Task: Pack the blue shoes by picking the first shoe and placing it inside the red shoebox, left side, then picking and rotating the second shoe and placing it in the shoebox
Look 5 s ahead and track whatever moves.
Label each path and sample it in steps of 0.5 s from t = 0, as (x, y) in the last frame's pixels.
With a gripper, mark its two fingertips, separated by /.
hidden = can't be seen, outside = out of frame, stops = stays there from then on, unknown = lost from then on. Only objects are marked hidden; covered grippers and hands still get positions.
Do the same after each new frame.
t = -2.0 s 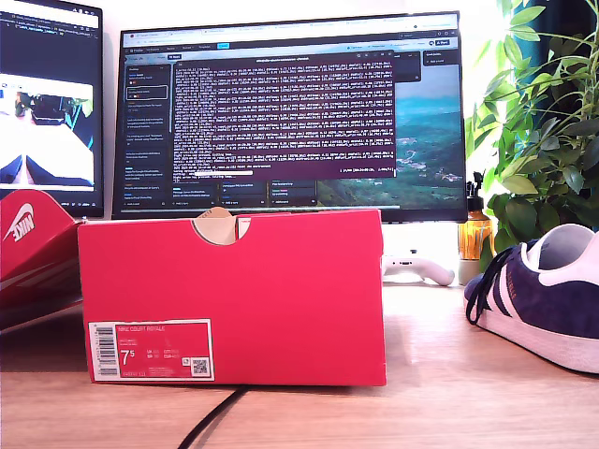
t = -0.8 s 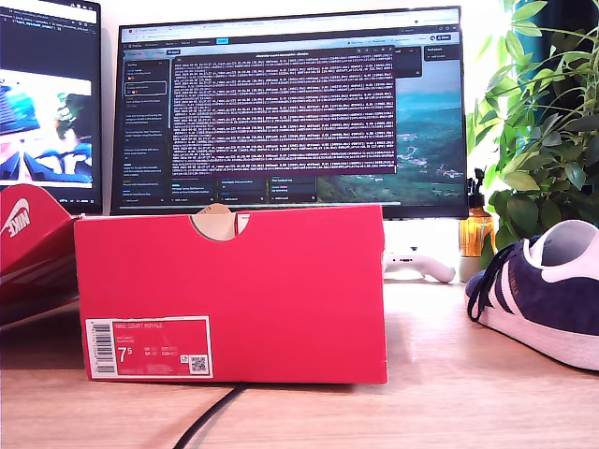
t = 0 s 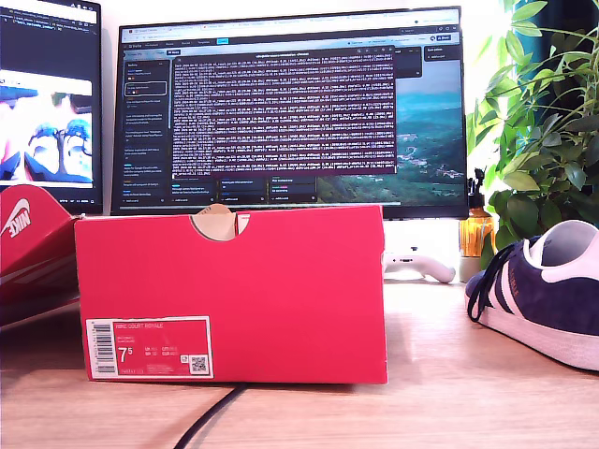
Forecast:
blue sneaker with white stripes: (548, 297) (548, 297) (548, 297) (545, 292) (543, 285) (532, 260) (447, 138) (358, 134) (279, 185) (234, 209) (225, 245)
left gripper: outside outside outside outside (41, 276)/(46, 271) (75, 283)/(79, 279) (82, 280)/(86, 275) stops
right gripper: outside (573, 211)/(597, 206) (555, 286)/(593, 272) (539, 300)/(572, 286) (523, 299)/(548, 286) (507, 275)/(529, 265) (410, 131)/(431, 131) (312, 122)/(334, 128) (231, 175)/(253, 183) (190, 196)/(212, 205) (191, 236)/(211, 241)

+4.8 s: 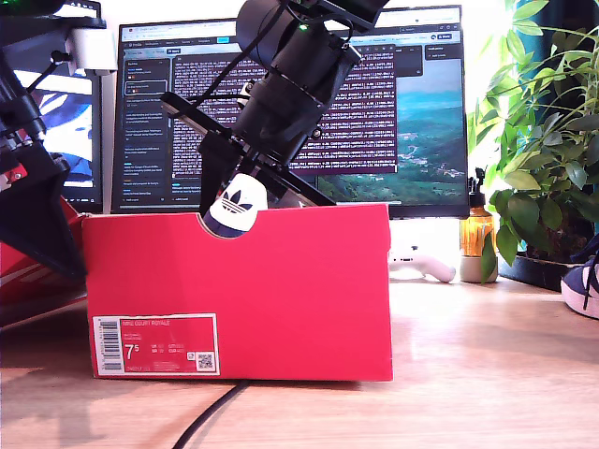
blue sneaker with white stripes: (230, 239) (215, 257) (215, 263) (218, 249) (206, 276) stops
right gripper: (200, 231)/(220, 236) (171, 246)/(193, 252) (171, 255)/(194, 261) (164, 227)/(203, 239) (190, 212)/(217, 227) (203, 210)/(231, 228) (283, 197)/(320, 209) (364, 184)/(409, 190) (424, 129)/(477, 125) (494, 148)/(557, 144) (573, 163)/(595, 158)

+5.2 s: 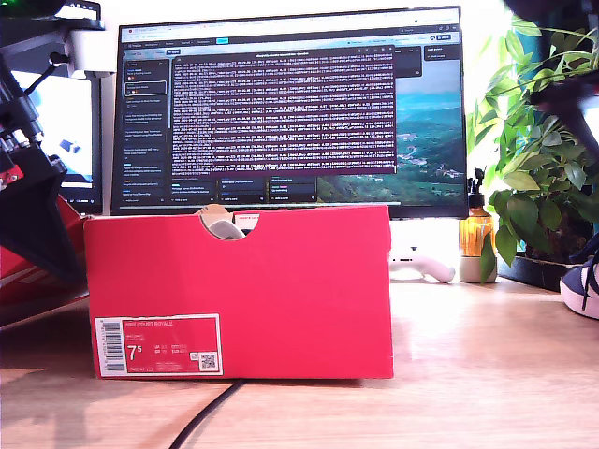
blue sneaker with white stripes: (590, 283) (590, 283) (590, 283) (590, 283) (591, 283) (596, 286) (586, 279) (576, 279) (529, 161) (486, 49) (411, 26)

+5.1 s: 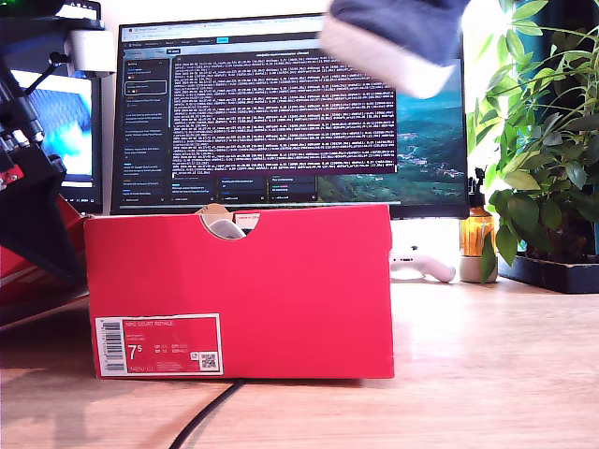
blue sneaker with white stripes: (395, 26) (341, 96) (324, 148) (331, 188) (335, 215) (337, 238) (335, 254) hidden hidden hidden hidden
left gripper: (80, 283)/(83, 279) (80, 283)/(83, 278) (80, 283)/(83, 278) (80, 283)/(83, 278) (80, 283)/(83, 278) (80, 283)/(83, 278) (80, 283)/(83, 279) (80, 283)/(83, 278) (80, 283)/(83, 278) (59, 296)/(64, 291) (62, 218)/(66, 213)
right gripper: outside (329, 54)/(341, 58) (329, 87)/(339, 90) (327, 141)/(337, 144) (328, 177)/(338, 181) (329, 207)/(338, 211) (326, 227)/(335, 230) (324, 229)/(333, 230) (327, 229)/(335, 218) (361, 219)/(367, 208) (422, 175)/(431, 165)

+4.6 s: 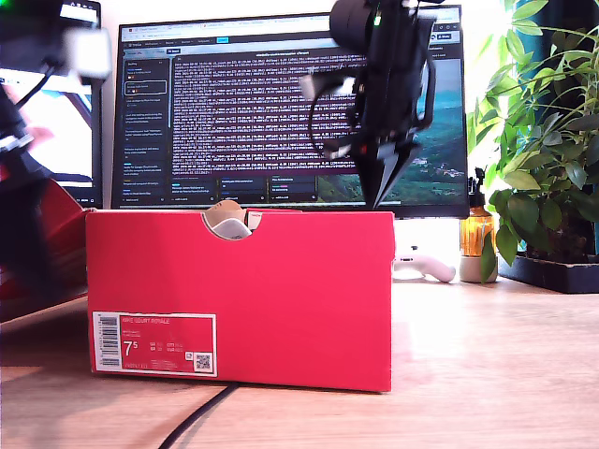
left gripper: (53, 299)/(59, 294) (64, 198)/(68, 192) (71, 114)/(75, 108) (66, 99)/(69, 92) outside outside (14, 126)/(19, 118) (19, 129)/(23, 121) outside outside outside
right gripper: (370, 217)/(375, 206) (435, 164)/(445, 155) (496, 120)/(510, 113) (541, 112)/(555, 109) outside outside outside outside outside outside outside

